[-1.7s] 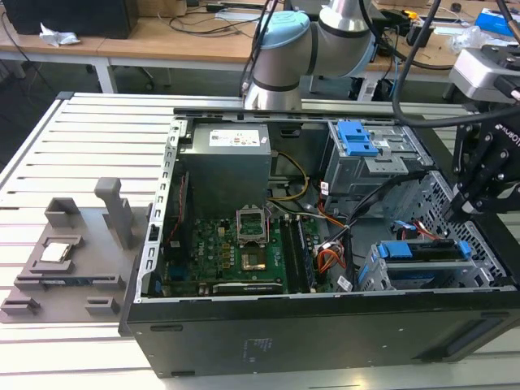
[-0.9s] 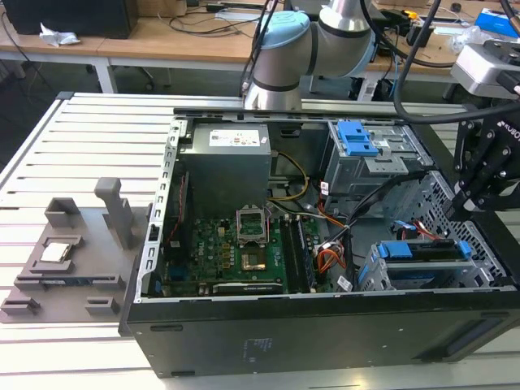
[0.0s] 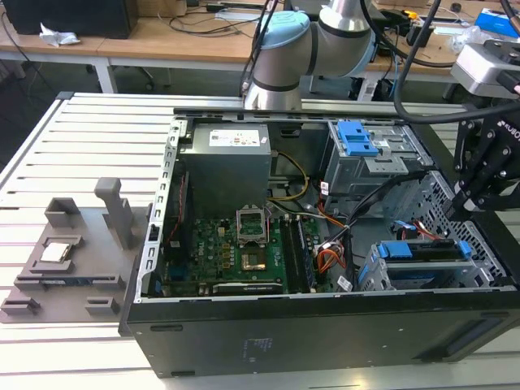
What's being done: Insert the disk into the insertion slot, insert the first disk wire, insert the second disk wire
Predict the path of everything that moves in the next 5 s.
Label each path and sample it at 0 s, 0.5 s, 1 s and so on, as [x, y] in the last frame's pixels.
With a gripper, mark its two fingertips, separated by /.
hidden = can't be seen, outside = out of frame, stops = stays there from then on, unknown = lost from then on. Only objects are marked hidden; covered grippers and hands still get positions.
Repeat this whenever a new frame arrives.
gripper: [458, 211]/[459, 212] [454, 205]/[463, 218] [452, 201]/[462, 218] [436, 200]/[446, 217] [429, 204]/[439, 220] [420, 208]/[429, 225] [413, 213]/[422, 229] [410, 217]/[420, 233] [410, 222]/[420, 238] [410, 223]/[420, 238] [414, 229]/[416, 232]

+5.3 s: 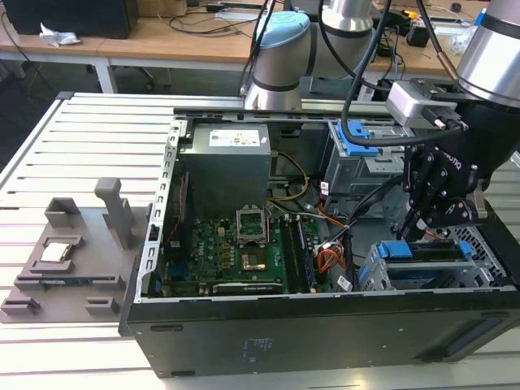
gripper: [414, 229]/[416, 232] [426, 228]/[428, 231] [428, 231]/[430, 235] [432, 238]/[434, 241] [432, 238]/[434, 242] [431, 238]/[433, 241] [432, 237]/[434, 240] stops

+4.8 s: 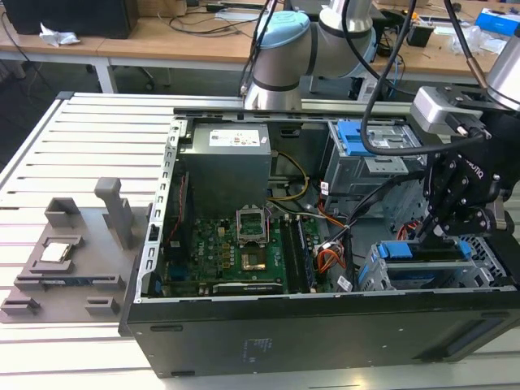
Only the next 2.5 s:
gripper: [431, 234]/[432, 237] [431, 235]/[433, 238] [432, 237]/[434, 240] [431, 238]/[433, 241] [436, 227]/[441, 235] [442, 219]/[446, 226]

